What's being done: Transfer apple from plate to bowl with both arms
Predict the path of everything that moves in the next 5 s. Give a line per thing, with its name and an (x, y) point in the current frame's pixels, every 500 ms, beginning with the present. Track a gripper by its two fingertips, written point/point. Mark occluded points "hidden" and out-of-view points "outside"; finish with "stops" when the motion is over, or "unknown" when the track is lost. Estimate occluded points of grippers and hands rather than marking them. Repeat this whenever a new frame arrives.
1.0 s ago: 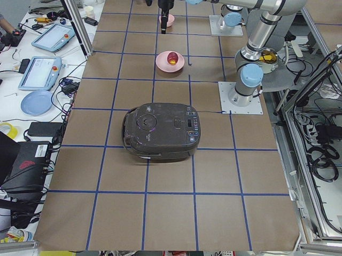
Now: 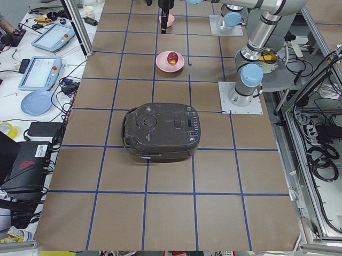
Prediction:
red apple: (173, 58) (173, 58) (173, 58) (173, 58) (173, 58) (173, 58) (173, 58) (173, 58) (170, 57) (167, 56) (163, 54)
black robot gripper: (164, 34)/(164, 31) (164, 34)/(164, 31) (164, 34)/(164, 32) (164, 35)/(164, 33) (163, 37)/(163, 34) (164, 42)/(164, 38) (167, 49)/(167, 45) (170, 57)/(170, 53) (169, 59)/(169, 54) (166, 58)/(166, 53) (163, 57)/(163, 52)

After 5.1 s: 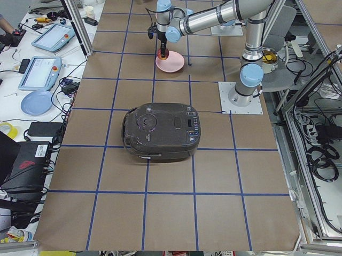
red apple: (163, 54) (163, 51) (163, 48) (162, 46) (165, 35) (166, 33) (168, 35) stops
black robot gripper: (163, 57)/(163, 52) (163, 54)/(163, 49) (163, 51)/(163, 46) (163, 48)/(163, 44) (168, 38)/(166, 33) (170, 36)/(169, 32) (172, 38)/(170, 34) (172, 38)/(171, 34) (167, 32)/(167, 28) (161, 24)/(161, 21) (165, 25)/(165, 22)

